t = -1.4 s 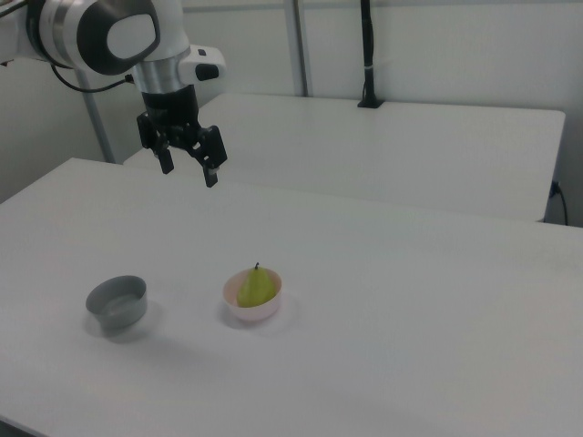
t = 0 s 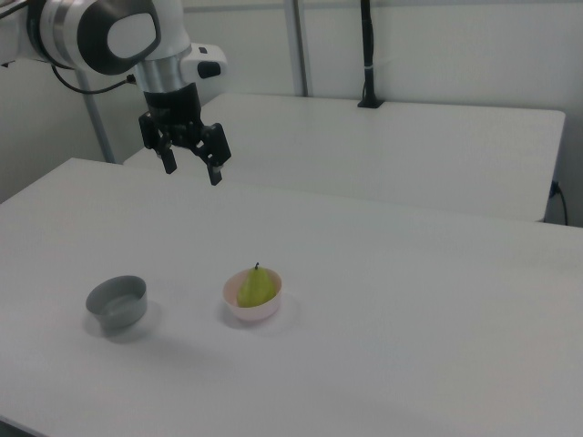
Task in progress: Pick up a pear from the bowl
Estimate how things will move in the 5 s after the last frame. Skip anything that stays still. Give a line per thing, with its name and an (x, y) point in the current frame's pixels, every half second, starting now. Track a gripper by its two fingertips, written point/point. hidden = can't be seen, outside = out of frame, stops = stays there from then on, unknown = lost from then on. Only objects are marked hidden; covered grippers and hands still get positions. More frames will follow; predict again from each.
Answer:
green pear: (257, 290) (257, 290) (257, 290) (257, 290) (257, 291) (255, 291) (257, 274) (259, 255) (296, 272) (340, 305) (358, 334)
gripper: (215, 182)/(174, 172) (247, 197)/(201, 197) (266, 230)/(224, 229) (272, 264)/(231, 261) (271, 284)/(233, 280) (270, 292)/(241, 289) (270, 289)/(242, 286) (268, 253)/(239, 252) (312, 265)/(278, 264) (365, 308)/(328, 304) (386, 346)/(351, 341)

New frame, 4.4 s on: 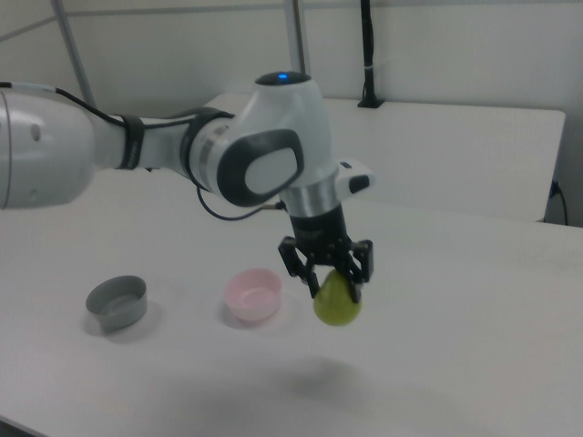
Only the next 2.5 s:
green pear: (336, 298) (354, 327) (368, 351) stops
gripper: (355, 297)/(318, 294) (385, 341)/(350, 336) (387, 350)/(352, 345) (394, 345)/(346, 337) (351, 276)/(303, 269) (260, 198)/(218, 190)

